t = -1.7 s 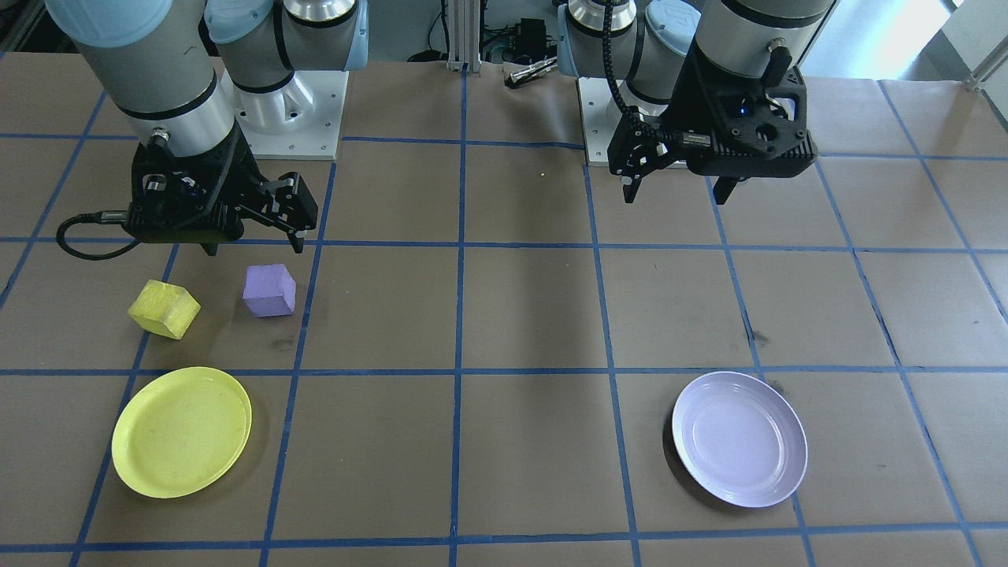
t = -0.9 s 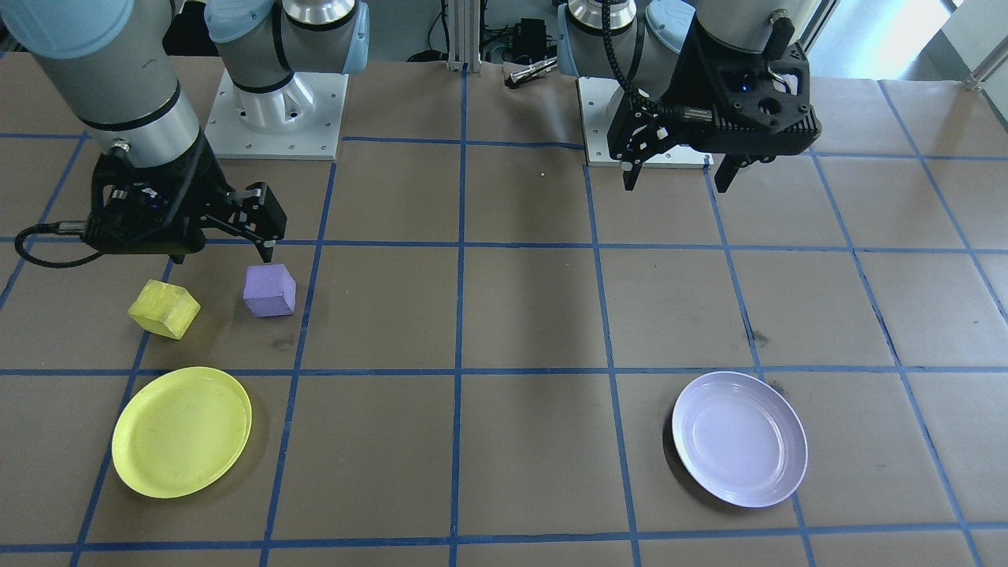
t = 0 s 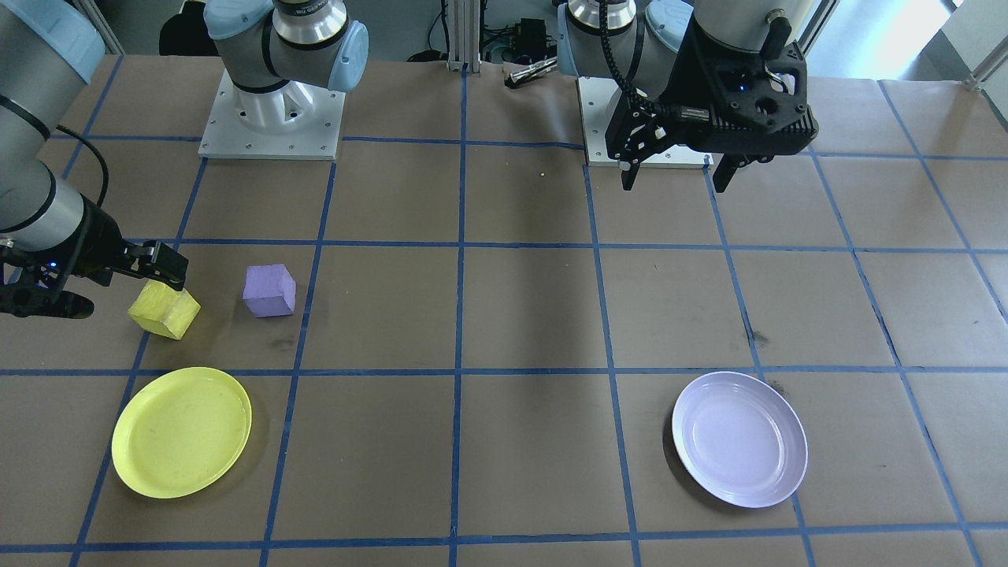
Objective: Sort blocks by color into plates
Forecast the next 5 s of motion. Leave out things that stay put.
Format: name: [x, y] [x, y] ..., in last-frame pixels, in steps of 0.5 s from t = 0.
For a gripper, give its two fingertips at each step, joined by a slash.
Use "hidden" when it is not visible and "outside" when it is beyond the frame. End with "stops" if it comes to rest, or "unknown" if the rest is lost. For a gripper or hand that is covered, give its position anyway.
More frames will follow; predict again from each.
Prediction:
yellow block: [164, 309] [165, 309] [166, 309] [166, 309] [151, 315] [147, 342] [151, 384] [165, 401] [179, 419] [184, 425] [184, 425]
left gripper: [180, 288]/[113, 285] [182, 298]/[133, 291] [185, 308]/[152, 298] [187, 318]/[169, 304] [165, 320]/[150, 308] [160, 342]/[145, 332] [167, 376]/[152, 366] [185, 364]/[167, 355] [204, 353]/[182, 343] [236, 329]/[214, 321] [277, 298]/[257, 292]

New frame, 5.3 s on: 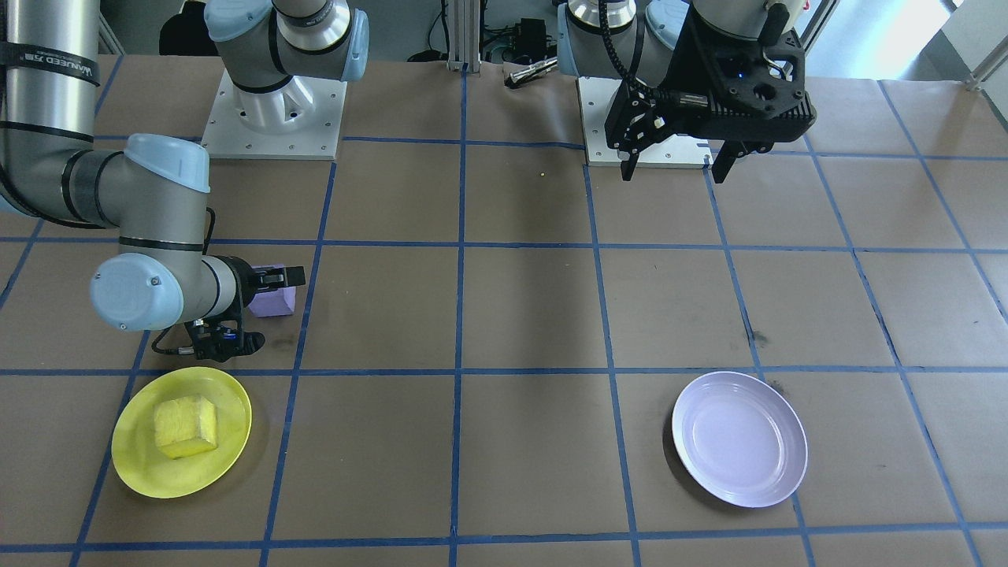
purple block: [269, 290] [269, 291] [269, 292] [278, 294] [309, 297] [410, 302] [520, 307] stops
left gripper: [302, 279]/[283, 274] [298, 281]/[281, 275] [293, 282]/[279, 276] [298, 283]/[285, 277] [327, 282]/[313, 277] [434, 286]/[409, 292] [544, 293]/[506, 309] [454, 308]/[408, 312] [364, 324]/[310, 315] [309, 301]/[245, 291] [260, 272]/[185, 263]
right gripper: [625, 180]/[718, 181] [625, 178]/[718, 181] [625, 177]/[718, 180] [626, 175]/[718, 179] [627, 172]/[718, 175] [628, 172]/[720, 174] [629, 172]/[720, 174] [619, 179]/[709, 182] [609, 185]/[698, 191] [578, 218]/[655, 227] [543, 255]/[607, 268]

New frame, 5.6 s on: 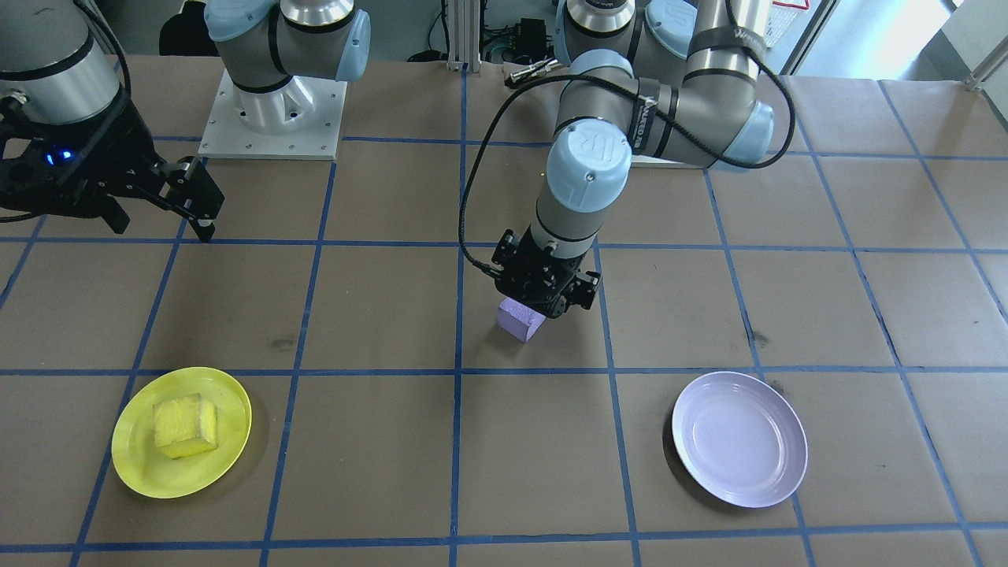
purple block: [521, 315] [521, 315] [521, 315] [521, 315] [521, 315] [567, 319] [623, 324] [679, 328] [718, 363] [754, 402] [767, 425]
left gripper: [206, 239]/[120, 232] [247, 230]/[158, 227] stops
right gripper: [504, 296]/[554, 313] [506, 318]/[547, 321] [506, 318]/[547, 321] [506, 319]/[547, 322] [506, 320]/[548, 323] [550, 318]/[593, 325] [605, 316]/[650, 327] [661, 314]/[706, 329] [701, 348]/[734, 363] [739, 389]/[756, 404] [750, 411]/[762, 426]

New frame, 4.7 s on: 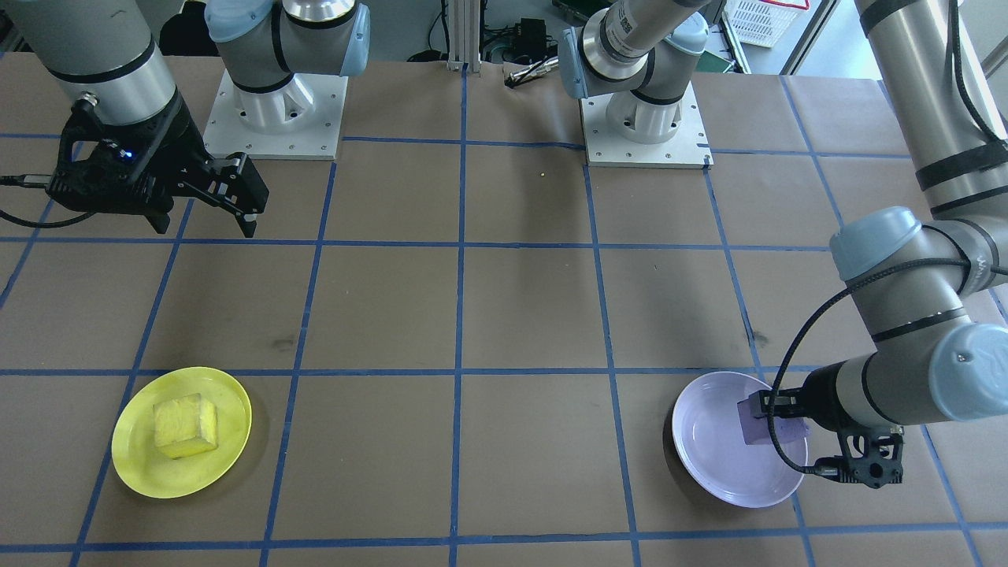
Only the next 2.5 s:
right gripper: [753, 405]/[764, 419] [749, 415]/[761, 430] [743, 414]/[757, 429] [737, 401]/[752, 417] [708, 326]/[758, 335] [676, 241]/[767, 243]

